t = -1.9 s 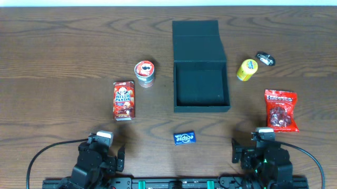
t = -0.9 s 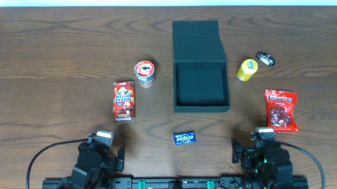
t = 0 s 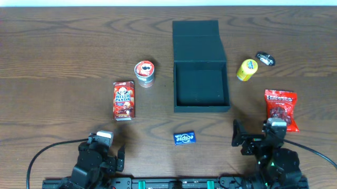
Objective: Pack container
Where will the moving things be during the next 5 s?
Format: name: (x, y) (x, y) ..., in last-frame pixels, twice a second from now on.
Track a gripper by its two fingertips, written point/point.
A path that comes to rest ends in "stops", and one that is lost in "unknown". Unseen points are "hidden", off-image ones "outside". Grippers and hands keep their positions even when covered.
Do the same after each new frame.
robot's right gripper: (237, 120)/(264, 121) (243, 114)/(271, 120) (251, 110)/(280, 122) (270, 110)/(298, 126) (270, 106)/(298, 115) (266, 109)/(292, 114) (273, 111)/(298, 118) (270, 112)/(294, 120) (273, 113)/(290, 118) (277, 114)/(285, 116) (284, 112)/(284, 112)

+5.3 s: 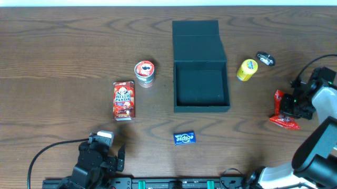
red snack bag: (286, 109) (287, 102) (249, 82) (217, 75) (212, 75) (211, 78) (210, 81) (210, 87) stops
robot's left gripper: (98, 140)/(123, 146) (98, 140)/(123, 146) (98, 140)/(123, 146) (98, 140)/(123, 146) (98, 140)/(123, 146) (98, 140)/(123, 146) (98, 140)/(123, 146) (98, 140)/(123, 146) (98, 140)/(123, 145) (102, 137)/(127, 143) (111, 131)/(135, 138)
robot's right gripper: (284, 112)/(284, 112) (288, 103)/(288, 103) (244, 84)/(244, 84) (214, 78)/(214, 78) (216, 77)/(216, 77) (215, 80)/(215, 80) (211, 84)/(211, 84) (202, 84)/(224, 83) (200, 84)/(224, 83) (218, 85)/(248, 81) (233, 102)/(265, 96)

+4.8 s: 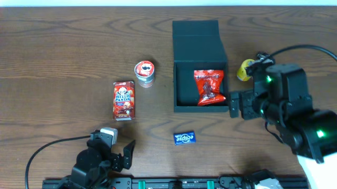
robot's left gripper: (109, 135)/(133, 142) (117, 114)/(142, 121) (133, 100)/(156, 104) (131, 87)/(155, 90) (138, 77)/(161, 80) (138, 70)/(161, 72) (137, 66)/(159, 68) (138, 63)/(160, 64) (141, 64)/(160, 66) stops
robot's right gripper: (228, 96)/(260, 90) (235, 104)/(268, 98) (237, 107)/(271, 102) (238, 107)/(271, 101) (238, 106)/(271, 101) stops

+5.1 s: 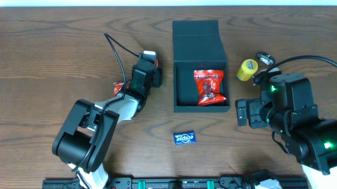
small Pringles can: (148, 69) (148, 69) (148, 69) (152, 63) (189, 87) (189, 89) (188, 91) (187, 92) (187, 91) (186, 88) (184, 87)
robot's left gripper: (143, 65)/(158, 67) (144, 65)/(157, 67) (144, 66)/(156, 68) (147, 57)/(161, 60) (186, 82)/(198, 87) (190, 89)/(201, 92) (186, 91)/(196, 93) (184, 89)/(194, 92) (181, 89)/(196, 92) (177, 87)/(200, 92) (187, 65)/(206, 80)
robot's right gripper: (238, 104)/(271, 98) (238, 104)/(272, 98) (240, 103)/(274, 98) (256, 94)/(293, 94) (265, 97)/(301, 100) (262, 98)/(299, 101) stops

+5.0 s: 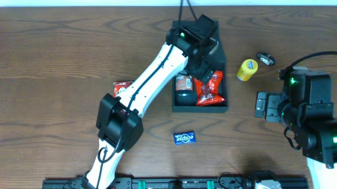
small Pringles can: (184, 87) (184, 87) (184, 87) (183, 82) (183, 81) (183, 80) (183, 80) (183, 79) (184, 78) (184, 80) (184, 84)
robot's left gripper: (187, 65)/(207, 78) (193, 65)/(202, 86) (190, 68)/(201, 86) (186, 62)/(199, 78) (186, 63)/(199, 80) (184, 61)/(197, 78) (183, 61)/(195, 79) (182, 60)/(195, 78) (184, 61)/(196, 79) (183, 68)/(195, 85) (185, 70)/(198, 88)

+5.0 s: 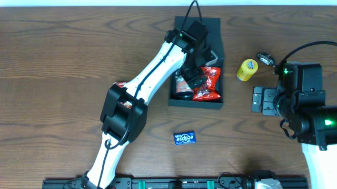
robot's left gripper: (187, 68)/(199, 86) (194, 60)/(206, 78) (193, 61)/(205, 78) (191, 66)/(204, 82) (187, 73)/(201, 89) (187, 76)/(201, 91) (189, 73)/(203, 88) (187, 61)/(202, 78) (149, 56)/(175, 73) (142, 67)/(169, 83) (126, 67)/(156, 82)
robot's right gripper: (257, 94)/(292, 97) (257, 94)/(292, 97) (257, 94)/(292, 97) (257, 95)/(292, 97) (257, 94)/(292, 97) (257, 94)/(292, 97) (257, 94)/(292, 97) (257, 94)/(292, 97) (259, 99)/(294, 101) (272, 92)/(309, 99) (248, 88)/(274, 94)

